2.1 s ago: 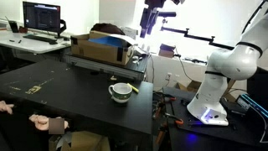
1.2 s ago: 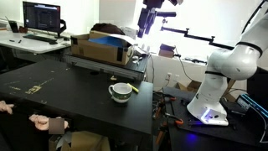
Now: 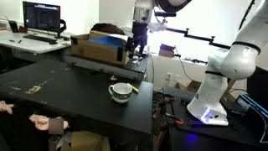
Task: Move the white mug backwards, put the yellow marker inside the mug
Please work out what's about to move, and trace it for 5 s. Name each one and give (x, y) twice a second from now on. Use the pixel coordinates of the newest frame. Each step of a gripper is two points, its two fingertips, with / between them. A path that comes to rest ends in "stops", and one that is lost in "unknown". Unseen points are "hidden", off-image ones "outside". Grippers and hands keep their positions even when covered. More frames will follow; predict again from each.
gripper: (140, 54)/(131, 58) (138, 61)/(129, 65) (136, 70)/(126, 74) (136, 71)/(127, 76) (136, 72)/(127, 77) (132, 74)/(125, 80) (127, 76)/(122, 82) (128, 80)/(123, 86) (129, 82)/(125, 88) stops

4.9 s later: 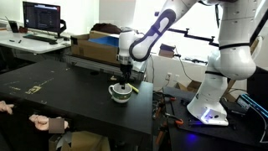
white mug with green band: (121, 93) (121, 93) (121, 93) (121, 93) (120, 93) (119, 93) (118, 92) (115, 89) (113, 88) (112, 87) (110, 85)
gripper: (128, 82)/(123, 88) (127, 83)/(123, 89) (126, 85)/(125, 88) (125, 86)/(125, 87) (125, 86)/(125, 87) (124, 86)/(124, 87) (122, 85)/(122, 86) (120, 83)/(120, 84) (118, 81)/(118, 82) (116, 80)/(116, 81) (116, 80)/(115, 80)

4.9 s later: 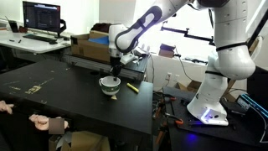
gripper: (116, 80)/(115, 80) (116, 79)/(115, 79) (116, 75)/(115, 76) (115, 77)/(114, 77) (115, 77)/(113, 78) (116, 73)/(110, 76) (118, 70)/(109, 72) (127, 68)/(117, 70) (133, 72)/(123, 73) stops

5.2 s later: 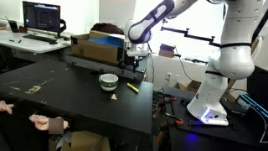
yellow marker: (133, 88) (133, 88) (133, 88) (133, 88) (133, 88) (133, 88) (133, 88) (132, 88) (133, 87) (134, 82) (132, 75)
gripper: (133, 73)/(123, 74) (133, 75)/(123, 77) (132, 78)/(122, 80) (130, 80)/(121, 82) (131, 80)/(122, 82) (134, 83)/(125, 85) (132, 85)/(128, 86) (131, 85)/(129, 86) (131, 84)/(129, 85) (133, 80)/(131, 80) (131, 72)/(129, 72)

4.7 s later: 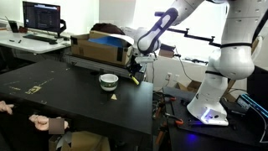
yellow marker: (134, 79) (131, 73) (126, 71) (123, 70) (119, 70) (116, 70) (114, 70) (113, 70) (110, 70) (107, 73) (106, 78)
gripper: (133, 76)/(131, 76) (129, 69)/(128, 69) (125, 67)/(123, 68) (121, 65)/(119, 66) (117, 65)/(115, 66) (114, 66)/(112, 66) (113, 65)/(111, 66) (111, 64)/(109, 65) (108, 64)/(106, 65) (107, 66)/(104, 67) (110, 65)/(100, 67)

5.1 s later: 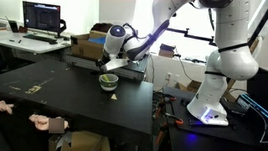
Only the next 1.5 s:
gripper: (111, 64)/(100, 67) (113, 65)/(102, 67) (119, 64)/(108, 65) (125, 61)/(115, 64)

